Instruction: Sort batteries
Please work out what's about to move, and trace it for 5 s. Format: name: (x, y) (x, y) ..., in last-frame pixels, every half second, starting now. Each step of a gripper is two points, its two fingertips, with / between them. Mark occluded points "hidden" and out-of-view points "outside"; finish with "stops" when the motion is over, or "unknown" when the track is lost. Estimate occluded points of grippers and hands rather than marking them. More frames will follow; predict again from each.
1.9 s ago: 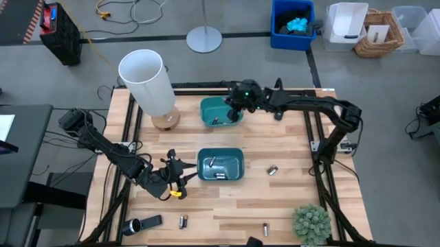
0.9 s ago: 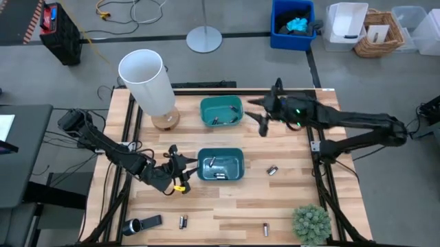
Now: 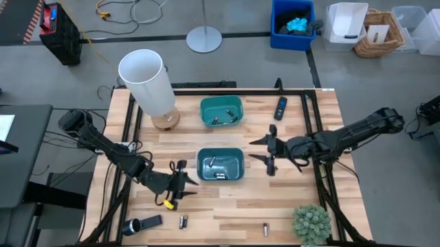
robot's left gripper: (199, 185)/(197, 193) (185, 198)/(184, 204) (176, 204)/(175, 210) stops
robot's right gripper: (248, 156)/(249, 144) (227, 186)/(227, 173) (203, 214)/(201, 201) (188, 225)/(187, 212) (182, 231)/(181, 216) (184, 230)/(184, 215) (181, 232)/(183, 218) (183, 231)/(185, 216) (183, 230)/(185, 213) (184, 236)/(184, 219) (186, 241)/(187, 224)

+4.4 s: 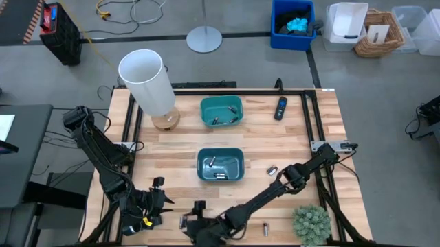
black battery: (185, 222) (185, 222) (185, 222) (185, 222) (184, 221) (184, 221) (184, 221) (184, 220) (184, 218) (184, 217) (183, 211)
robot's right gripper: (182, 233)/(183, 216) (185, 242)/(186, 225) (184, 236)/(186, 219) (186, 235)/(189, 219) (184, 228)/(188, 213) (182, 226)/(187, 211) (181, 225)/(185, 210) (180, 222)/(184, 208) (181, 220)/(184, 209) (181, 220)/(184, 209) (180, 217)/(182, 206)

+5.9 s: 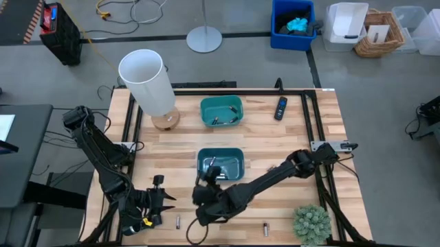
black battery: (198, 178) (212, 155) (218, 129) (222, 121) (224, 119) (225, 121) hidden (225, 121) stops
robot's left gripper: (176, 200)/(175, 206) (180, 193)/(180, 199) (184, 187)/(184, 193) (179, 186)/(179, 191) (179, 186)/(179, 191) (180, 195)/(179, 205) (177, 210)/(172, 226) (176, 212)/(172, 228) (174, 217)/(170, 233) (173, 218)/(170, 234) (176, 222)/(173, 238)
robot's right gripper: (196, 184)/(199, 173) (215, 160)/(218, 150) (217, 115)/(221, 104) (222, 105)/(227, 98) (218, 106)/(225, 96) (209, 108)/(215, 94) (211, 144)/(216, 126) (209, 193)/(211, 174) (194, 227)/(194, 209) stops

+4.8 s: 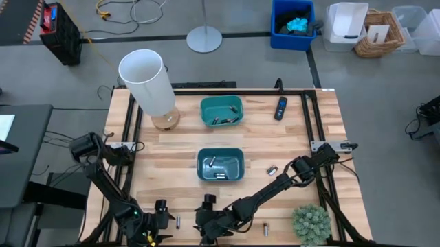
robot's left gripper: (175, 220)/(172, 236) (176, 219)/(174, 235) (176, 215)/(174, 231) (176, 214)/(174, 232) (177, 211)/(176, 230) (178, 213)/(176, 233) (178, 212)/(176, 232) (178, 213)/(177, 234) (179, 213)/(177, 233) (178, 209)/(178, 229) (178, 210)/(178, 225)

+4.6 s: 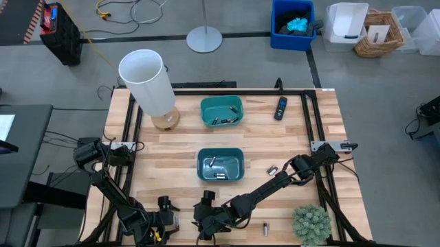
silver battery: (177, 222) (177, 219) (178, 216) (180, 211) (189, 198) (208, 181) (217, 171) (219, 166) (220, 163) (221, 160) (222, 157)
robot's left gripper: (178, 209)/(178, 228) (178, 210)/(177, 224) (177, 210)/(177, 221) (180, 206)/(180, 217) (189, 191)/(190, 203) (210, 178)/(210, 189) (220, 165)/(219, 176) (221, 160)/(221, 171) (221, 155)/(221, 167) (218, 145)/(220, 161) (204, 145)/(205, 160)
robot's right gripper: (191, 223)/(193, 207) (191, 223)/(193, 207) (192, 221)/(194, 205) (192, 219)/(194, 202) (195, 198)/(199, 181) (225, 171)/(233, 156) (240, 165)/(249, 150) (239, 162)/(249, 147) (239, 162)/(248, 148) (240, 162)/(249, 148) (254, 162)/(264, 151)

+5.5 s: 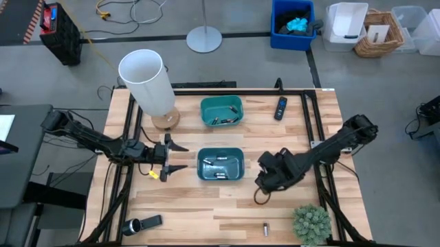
silver battery: hidden hidden hidden hidden (296, 178) (300, 180) (307, 182) (313, 184) stops
robot's right gripper: (260, 170)/(270, 159) (264, 173)/(273, 163) (263, 170)/(271, 160) (265, 171)/(273, 161) (266, 169)/(275, 160) (269, 172)/(280, 165) (269, 176)/(281, 171) (271, 177)/(279, 174) (274, 174)/(275, 173) (273, 171)/(274, 171) (269, 168)/(270, 168)

